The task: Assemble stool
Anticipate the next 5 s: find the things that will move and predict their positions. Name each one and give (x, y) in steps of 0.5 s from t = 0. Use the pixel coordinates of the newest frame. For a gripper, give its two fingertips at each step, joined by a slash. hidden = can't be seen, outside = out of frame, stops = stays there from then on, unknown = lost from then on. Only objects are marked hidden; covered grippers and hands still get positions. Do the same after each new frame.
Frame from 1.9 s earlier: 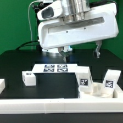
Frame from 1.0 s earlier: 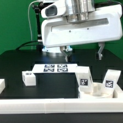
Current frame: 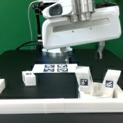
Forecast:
white stool leg with tags: (84, 80) (84, 80) (84, 80) (84, 80) (84, 80) (84, 80) (84, 80) (85, 80) (87, 79) (88, 79) (88, 78)
white stool leg with tags: (110, 83) (110, 83) (110, 83) (110, 83) (110, 83) (110, 83) (110, 84) (111, 84) (111, 85) (111, 85) (110, 86)
gripper: (72, 63)/(96, 59) (75, 66)/(93, 60) (77, 67)/(89, 61) (80, 71)/(89, 64) (83, 77)/(92, 69) (82, 78)/(90, 71) (84, 76)/(89, 72) (82, 76)/(91, 72) (82, 75)/(94, 73) (83, 74)/(96, 73) (81, 73)/(94, 74)

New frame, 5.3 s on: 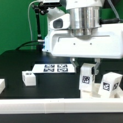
white stool leg with tags: (87, 78) (87, 79) (89, 79) (89, 79) (89, 80) (90, 80) (91, 81) stops
gripper: (81, 73)/(93, 74) (80, 72)/(90, 74) (81, 72)/(88, 74) (85, 71)/(89, 74) (91, 72)/(90, 75) (94, 71)/(90, 75) (95, 65)/(90, 71) (94, 64)/(93, 68) (89, 62)/(104, 64) (86, 64)/(107, 63) (86, 65)/(111, 63)

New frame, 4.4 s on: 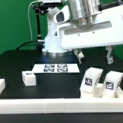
white stool leg with tags: (112, 85) (112, 85) (112, 85) (112, 85) (112, 85) (112, 85) (112, 85) (112, 84) (113, 83) stops
gripper: (87, 63)/(106, 64) (86, 65)/(111, 63) (85, 66)/(109, 62) (86, 70)/(103, 65) (85, 74)/(97, 69) (84, 76)/(96, 70) (85, 75)/(94, 72) (82, 75)/(94, 73) (82, 75)/(94, 74) (87, 74)/(99, 74) (91, 73)/(100, 75)

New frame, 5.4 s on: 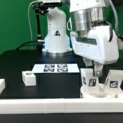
gripper: (91, 73)/(97, 76) (94, 73)/(96, 76) (95, 73)/(95, 77) (96, 72)/(94, 78) (98, 63)/(96, 68) (94, 62)/(102, 67) (92, 62)/(109, 65) (88, 63)/(112, 63) (86, 64)/(111, 62) (85, 66)/(106, 62) (85, 68)/(100, 64)

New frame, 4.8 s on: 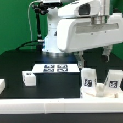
white stool leg with tags: (113, 83) (113, 83) (113, 83) (112, 83) (113, 84) (112, 85) stops
gripper: (85, 67)/(103, 63) (86, 72)/(97, 66) (86, 78)/(96, 72) (88, 77)/(94, 73) (87, 77)/(95, 74) (83, 76)/(95, 74) (83, 75)/(95, 75) (82, 75)/(94, 76) (83, 74)/(93, 76) (87, 74)/(92, 77) (89, 74)/(91, 78)

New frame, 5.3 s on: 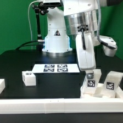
gripper: (90, 73)/(91, 78) (92, 67)/(94, 74) (90, 67)/(97, 73) (86, 66)/(104, 70) (83, 67)/(106, 68) (83, 69)/(107, 67) (84, 70)/(103, 66) (86, 73)/(97, 67) (87, 78)/(92, 71) (86, 79)/(91, 74) (85, 78)/(92, 75)

